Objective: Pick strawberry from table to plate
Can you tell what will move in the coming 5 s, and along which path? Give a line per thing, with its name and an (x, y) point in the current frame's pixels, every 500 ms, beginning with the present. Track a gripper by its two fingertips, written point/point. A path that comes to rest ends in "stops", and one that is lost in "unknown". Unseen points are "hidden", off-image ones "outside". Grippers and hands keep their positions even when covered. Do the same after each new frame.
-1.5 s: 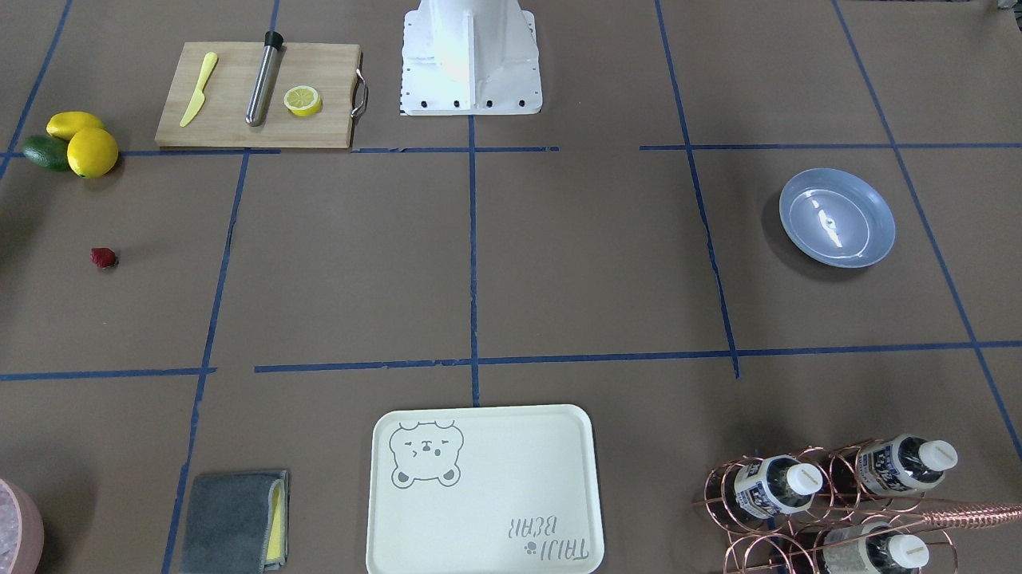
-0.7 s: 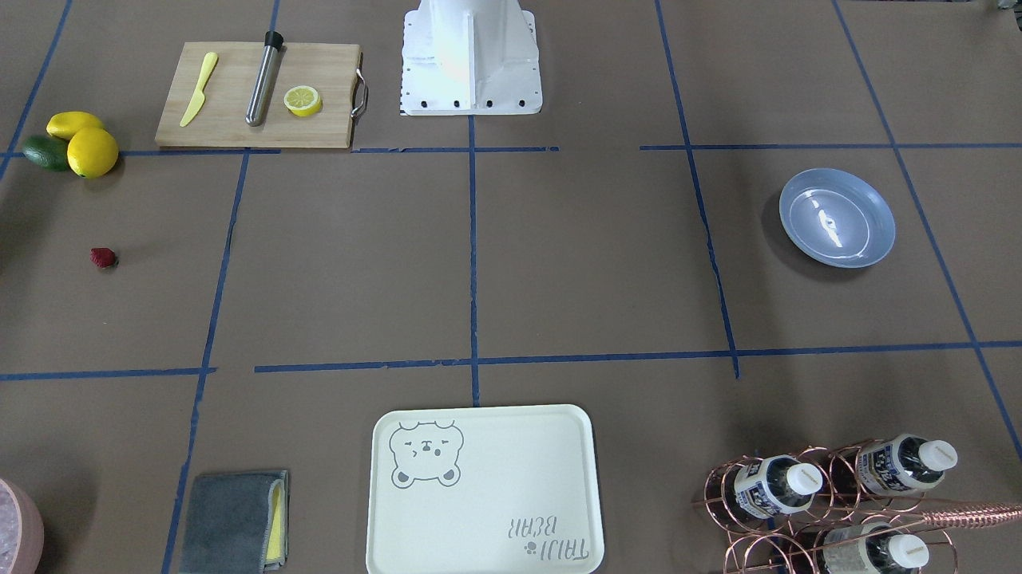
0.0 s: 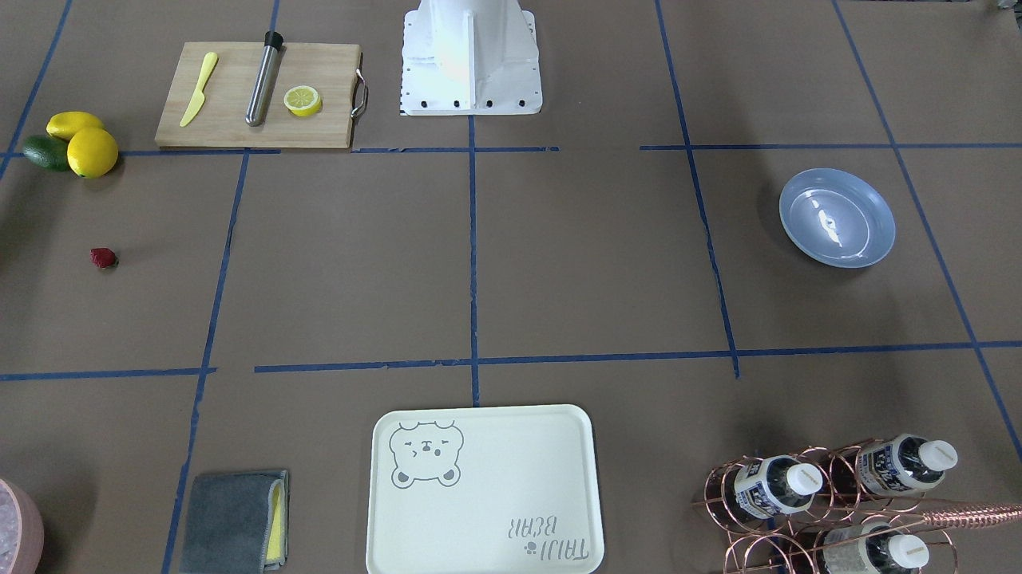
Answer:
blue plate: (837, 217) (837, 217) (837, 217) (837, 217) (837, 217) (837, 217) (826, 212) (812, 208) (776, 212) (651, 225) (520, 238)
robot's left gripper: outside/(1019, 185) (1009, 197)/(962, 195) (943, 203)/(904, 200) (916, 209)/(877, 206) (904, 212)/(869, 210) (892, 214)/(866, 212) (878, 213)/(874, 213) (860, 195)/(857, 195) (835, 204)/(833, 204) (687, 233)/(684, 233) (562, 227)/(559, 228)
robot's right gripper: outside outside outside outside outside outside outside outside outside outside (10, 244)/outside

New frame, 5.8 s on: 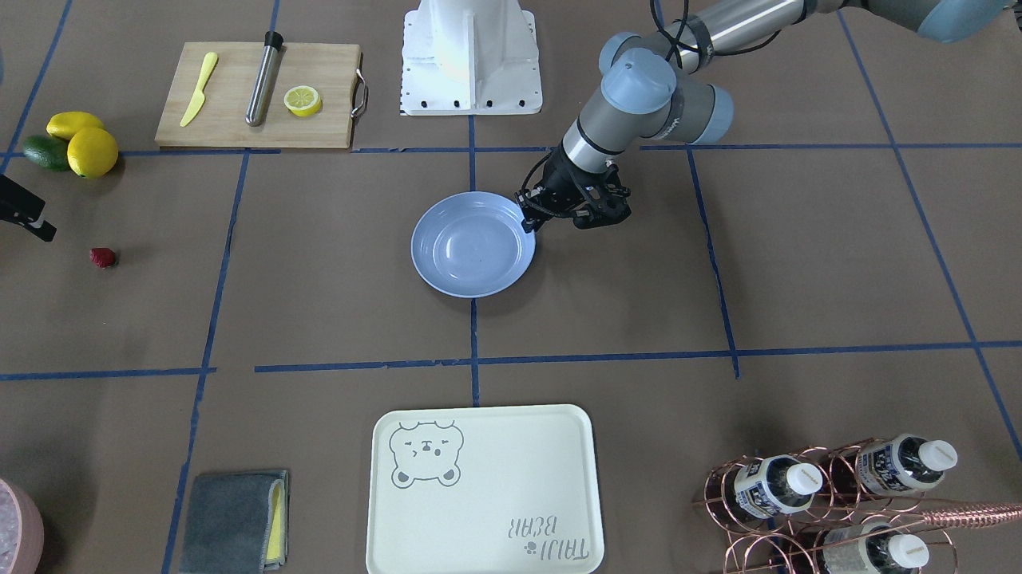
red strawberry: (104, 257) (104, 257) (104, 257) (104, 257) (104, 257) (104, 257) (132, 258) (187, 259) (312, 252) (412, 249) (464, 249)
robot's left gripper: (532, 229)/(528, 230) (577, 228)/(541, 232) (601, 220)/(553, 225) (604, 222)/(556, 227) (606, 224)/(558, 230) (606, 225)/(558, 231) (608, 226)/(560, 232) (653, 248)/(600, 251) (745, 274)/(687, 275) (836, 277)/(773, 276) (881, 279)/(815, 276)
robot's right gripper: (49, 237)/outside (64, 235)/(4, 242) (106, 236)/(47, 241) (131, 249)/(72, 254) (130, 258)/(76, 262) (119, 259)/(88, 262) (127, 255)/(107, 257) (202, 261)/(180, 266) (376, 251)/(355, 253) (444, 250)/(425, 251) (478, 252)/(460, 253)

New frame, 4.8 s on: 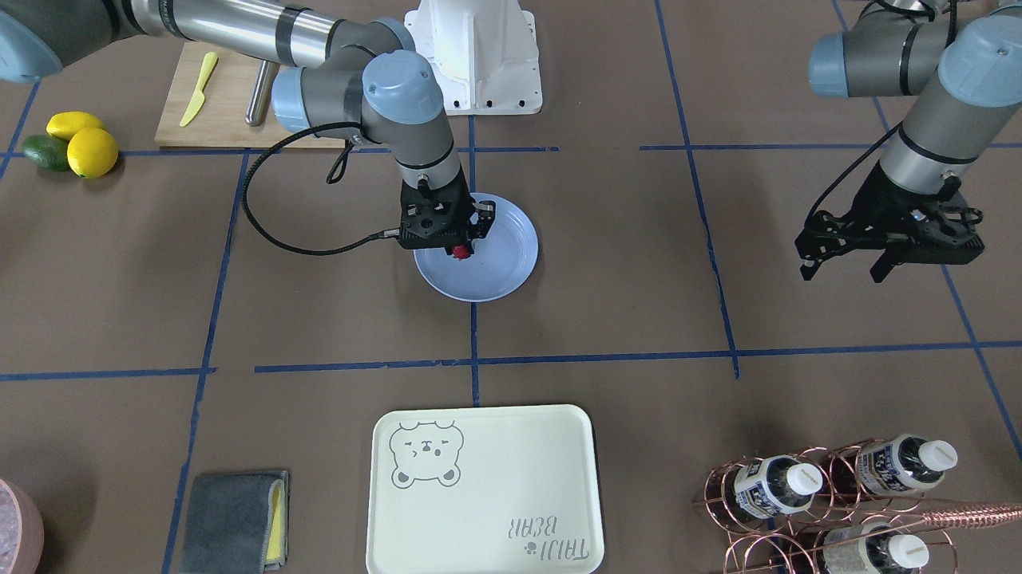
robot's left gripper: (868, 278)/(803, 276) (888, 279)/(822, 276) (890, 279)/(823, 276) (890, 279)/(824, 276) (921, 277)/(853, 273) outside/(976, 256) outside outside outside outside outside
robot's right gripper: (468, 253)/(449, 254) (484, 253)/(466, 254) (483, 253)/(465, 254) (499, 249)/(458, 251) (487, 237)/(430, 242) (330, 234)/(260, 245) (82, 253)/outside outside outside outside outside

